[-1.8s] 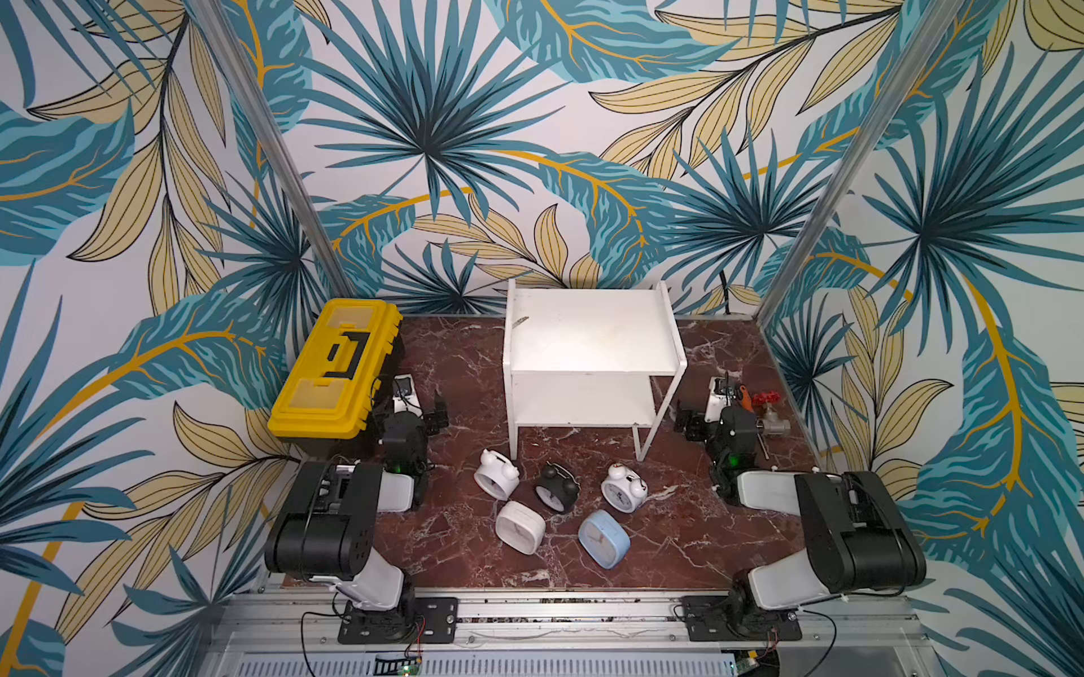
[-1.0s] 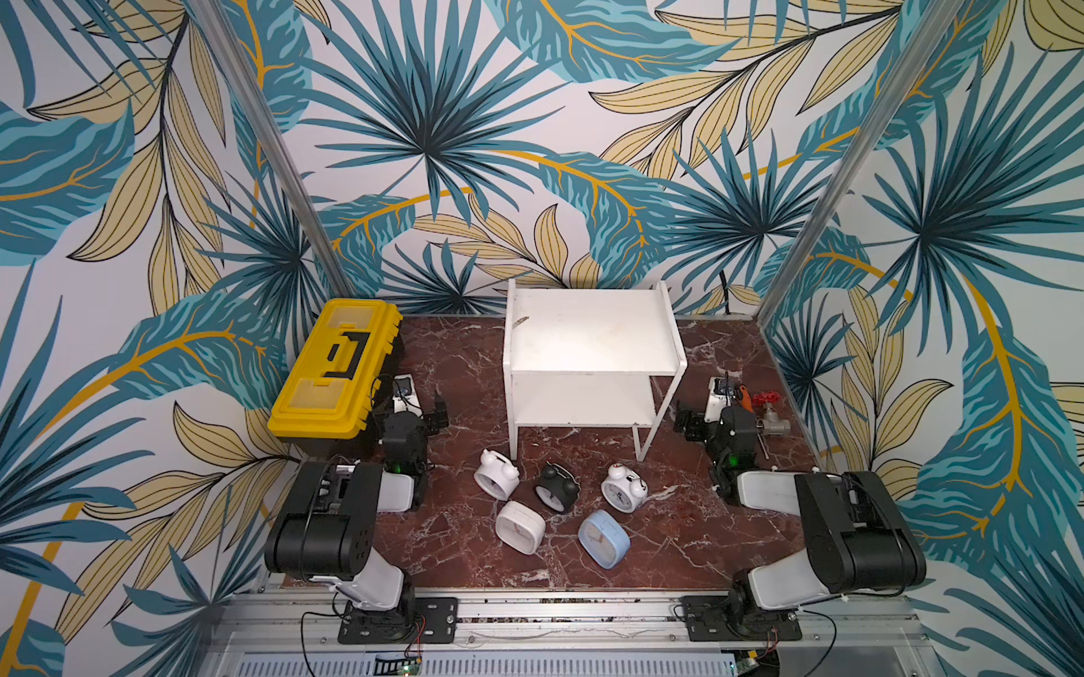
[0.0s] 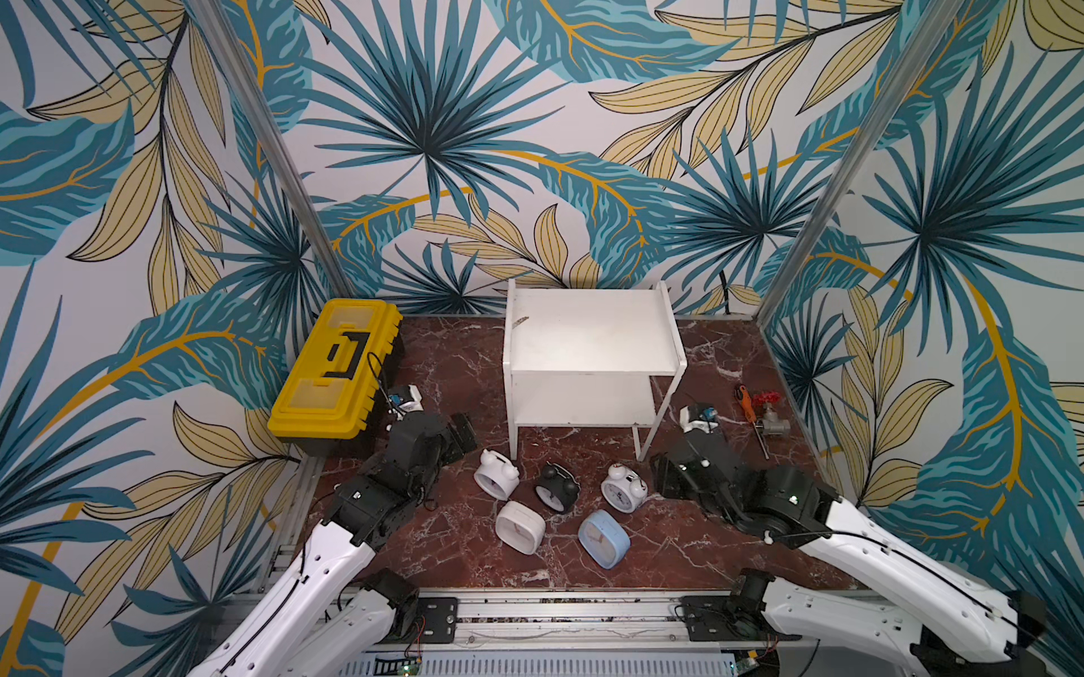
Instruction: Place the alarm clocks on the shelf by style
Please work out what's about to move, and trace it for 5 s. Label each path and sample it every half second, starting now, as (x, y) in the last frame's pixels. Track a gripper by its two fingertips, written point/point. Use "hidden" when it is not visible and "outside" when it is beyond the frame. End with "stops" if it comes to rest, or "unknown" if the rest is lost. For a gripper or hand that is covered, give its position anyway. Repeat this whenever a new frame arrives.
small white twin-bell alarm clock: (623, 489) hidden (623, 489) (623, 489) (626, 488) (642, 474) (622, 471) (587, 459) (573, 447) (568, 446) (565, 432)
robot's left gripper: (423, 435)/(468, 416) (419, 448)/(462, 424) (433, 444)/(475, 424) (444, 437)/(485, 420) (444, 440)/(485, 423) (439, 437)/(482, 421) (471, 409)/(508, 404) (536, 406)/(550, 419) (558, 419)/(561, 436) (562, 423)/(559, 436) (560, 418)/(561, 425)
robot's right gripper: (653, 459)/(679, 463) (532, 473)/(559, 463) (617, 461)/(642, 457) (624, 472)/(643, 468) (630, 471)/(631, 471) (644, 459)/(644, 459) (643, 458)/(644, 457) (600, 439)/(601, 438) (592, 425)/(593, 425) (595, 418)/(595, 417) (592, 413)/(598, 409)

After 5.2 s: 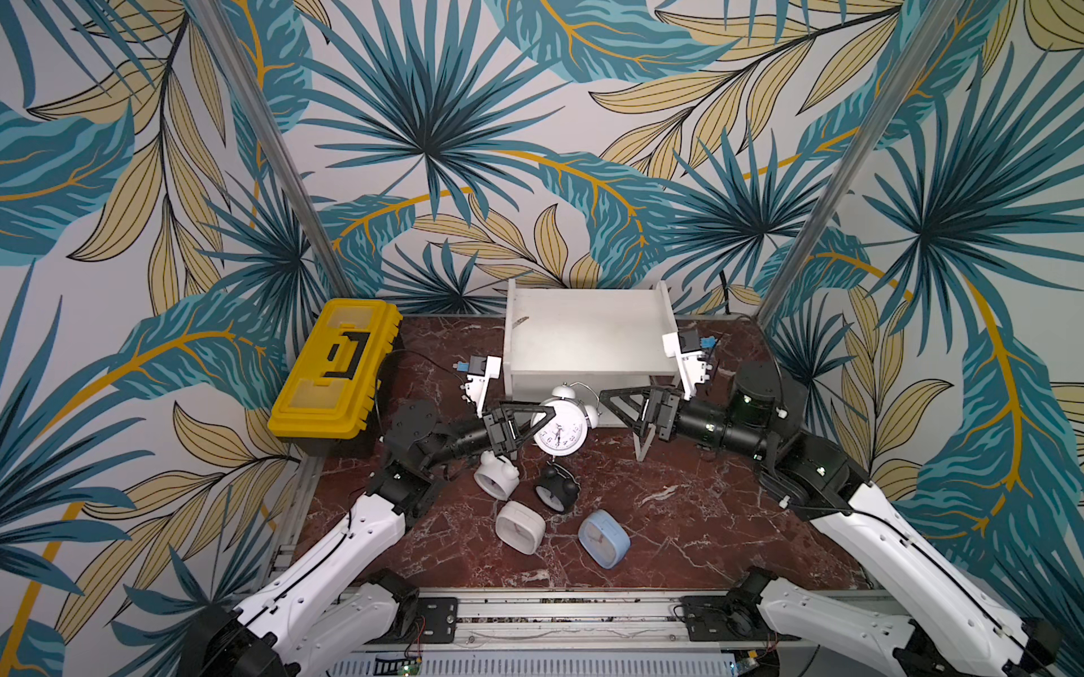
small white twin-bell alarm clock: (564, 423) (552, 406) (551, 406) (573, 403) (570, 412) (571, 411) (566, 400) (562, 399) stops
robot's left gripper: (549, 407)/(554, 411) (536, 396)/(540, 397) (535, 396)/(536, 396) (542, 401)/(545, 408) (553, 415)/(551, 423) (562, 419)/(560, 424) (550, 402)/(550, 405) (546, 401)/(545, 403) (546, 399)/(545, 401) (550, 410)/(547, 415) (549, 415)/(547, 418)
robot's right gripper: (600, 396)/(619, 394) (570, 414)/(583, 418) (556, 412)/(561, 413) (585, 402)/(593, 401) (579, 417)/(584, 414) (579, 414)/(586, 412) (595, 423)/(616, 429) (580, 417)/(591, 419) (568, 412)/(572, 411) stops

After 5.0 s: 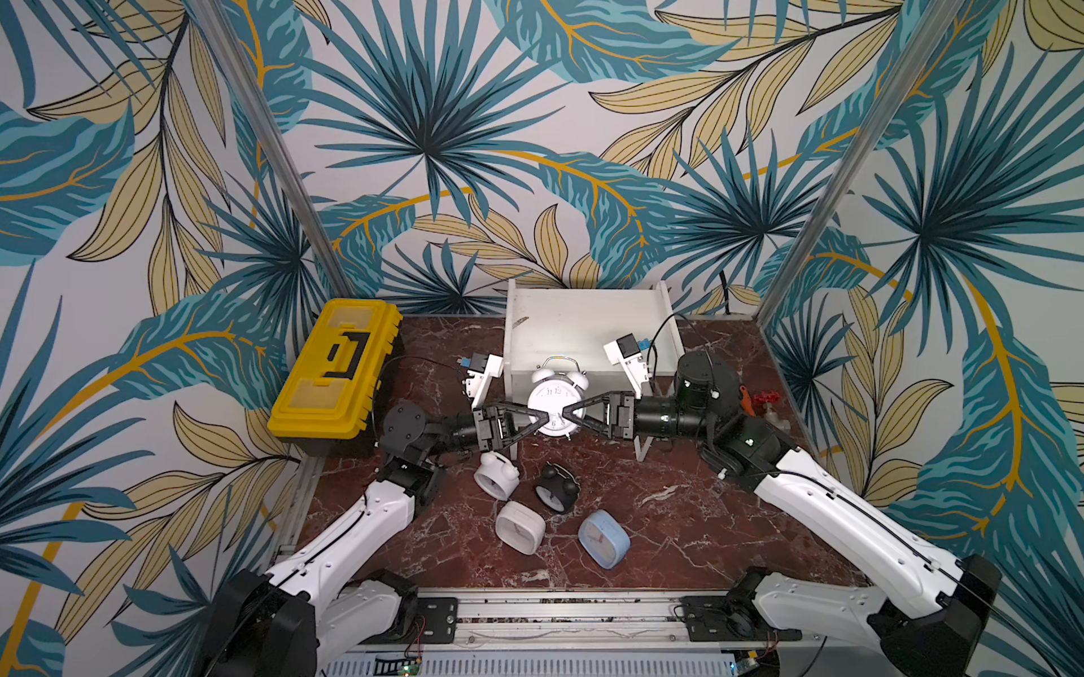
small white twin-bell alarm clock: (556, 401) (557, 401) (557, 400) (556, 398) (572, 383) (571, 320) (559, 294) (540, 296) stops
robot's left gripper: (549, 415)/(547, 418) (549, 412)/(547, 416) (548, 411)/(546, 416) (548, 409)/(546, 413) (534, 389)/(540, 401) (478, 390)/(505, 384) (493, 396)/(513, 397) (497, 397)/(514, 397) stops
robot's right gripper: (563, 412)/(571, 410) (571, 420)/(578, 416) (571, 417)/(578, 414) (569, 411)/(575, 409) (582, 402)/(591, 397) (584, 337)/(599, 328) (573, 308)/(585, 296) (553, 307)/(563, 297) stops

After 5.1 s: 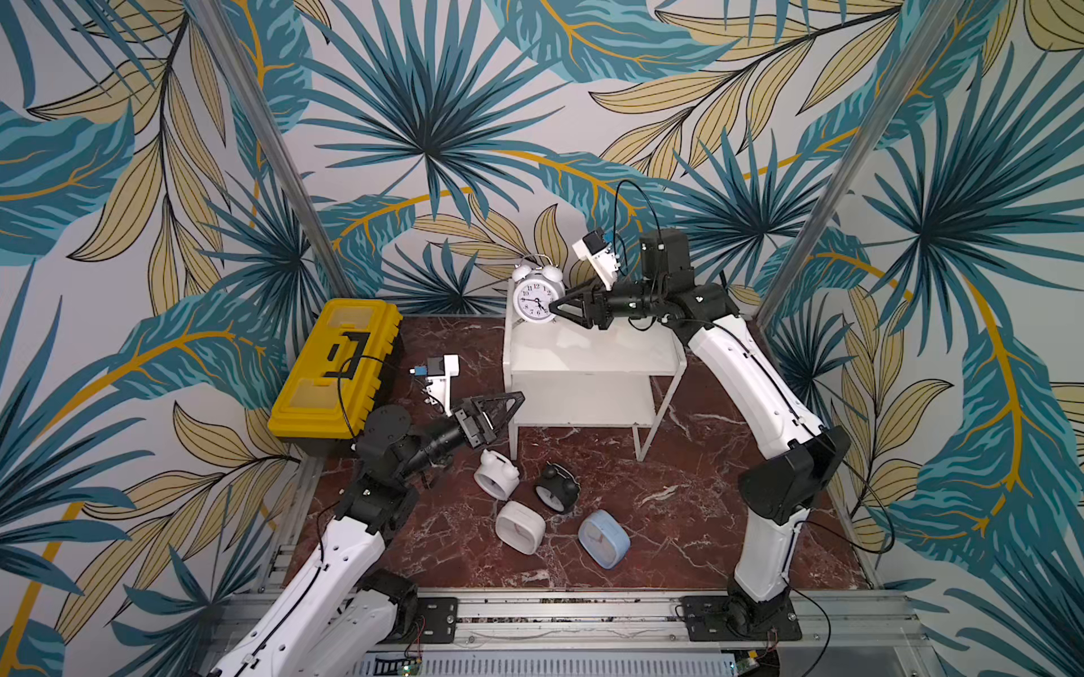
large white twin-bell alarm clock: (496, 476) (496, 476) (496, 476) (496, 476) (496, 476) (496, 476) (496, 476) (494, 474) (492, 468) (532, 449) (573, 436)
robot's left gripper: (506, 396)/(521, 396) (506, 395)/(521, 396) (505, 397)/(521, 397) (473, 410)/(499, 400) (430, 449)/(459, 423) (428, 458)/(458, 430) (432, 458)/(461, 432) (434, 457)/(462, 432) (432, 453)/(462, 429) (437, 405)/(472, 389) (539, 409)/(552, 422)
robot's right gripper: (550, 307)/(558, 299) (550, 311)/(560, 300) (556, 316)/(571, 302) (568, 409)/(588, 385) (522, 475)/(539, 462) (495, 465)/(509, 456) (496, 464)/(504, 458) (495, 464)/(502, 459) (494, 454)/(496, 453) (549, 428)/(551, 427) (610, 407)/(611, 406)

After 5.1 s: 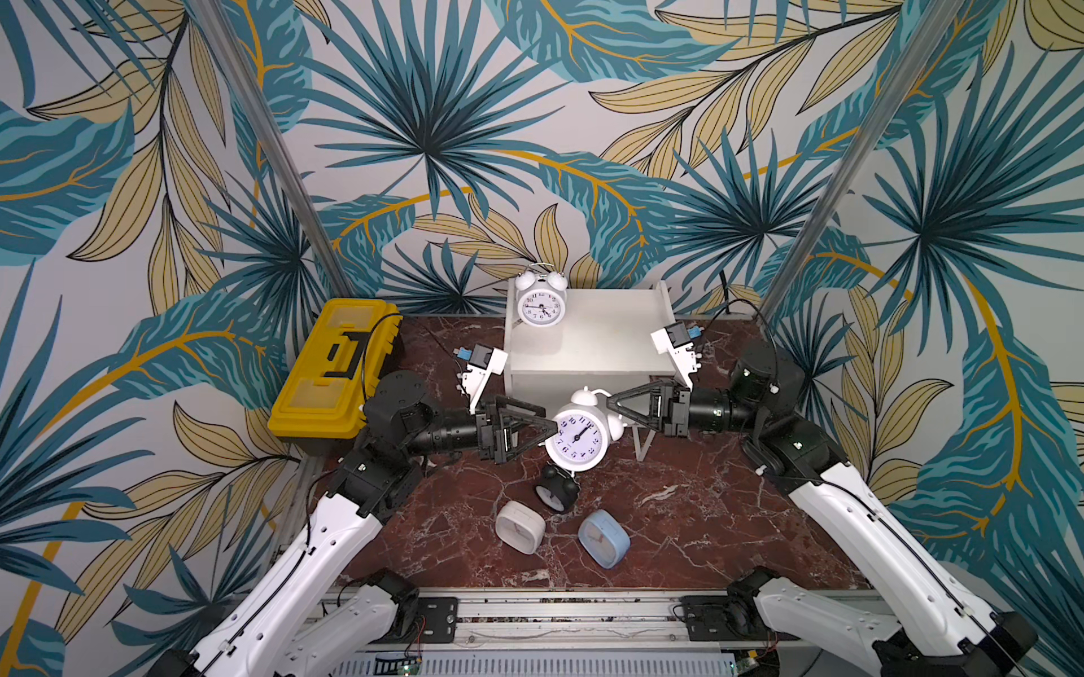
large white twin-bell alarm clock: (581, 433) (575, 431) (574, 425) (573, 409) (570, 387) (567, 382) (574, 384) stops
robot's left gripper: (544, 412)/(555, 427) (555, 409)/(557, 423) (558, 411)/(559, 417) (553, 389)/(554, 392) (552, 378)/(551, 381) (564, 389)/(562, 399) (560, 401)/(560, 412) (557, 392)/(556, 398) stops
robot's right gripper: (607, 402)/(607, 402) (599, 393)/(599, 393) (598, 395)/(598, 394) (596, 406)/(602, 394) (580, 387)/(584, 384) (577, 379)/(580, 374) (583, 386)/(584, 382) (592, 392)/(593, 382) (596, 391)/(597, 384) (597, 401)/(597, 394) (595, 401)/(596, 395)

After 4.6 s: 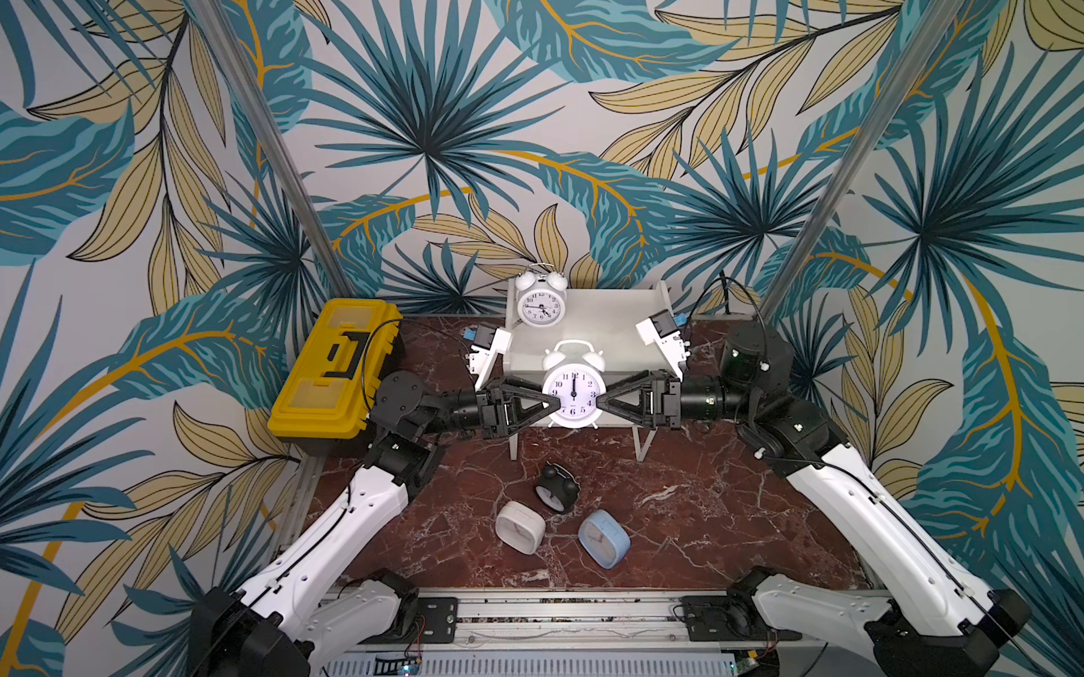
large white twin-bell alarm clock: (574, 388) (574, 388) (581, 384) (603, 324) (607, 306) (605, 301) (603, 301) (608, 305) stops
robot's left gripper: (559, 395)/(558, 402) (560, 395)/(559, 402) (558, 384)/(557, 395) (527, 365)/(532, 375) (522, 374)/(531, 376) (525, 379)/(534, 378) stops
robot's right gripper: (597, 402)/(597, 395) (595, 401)/(595, 395) (598, 402)/(599, 394) (623, 345)/(632, 331) (629, 313)/(640, 303) (618, 315)/(628, 306) (617, 314)/(627, 304) (615, 314)/(629, 302) (622, 321)/(638, 307) (628, 320)/(640, 311) (633, 321)/(654, 309)

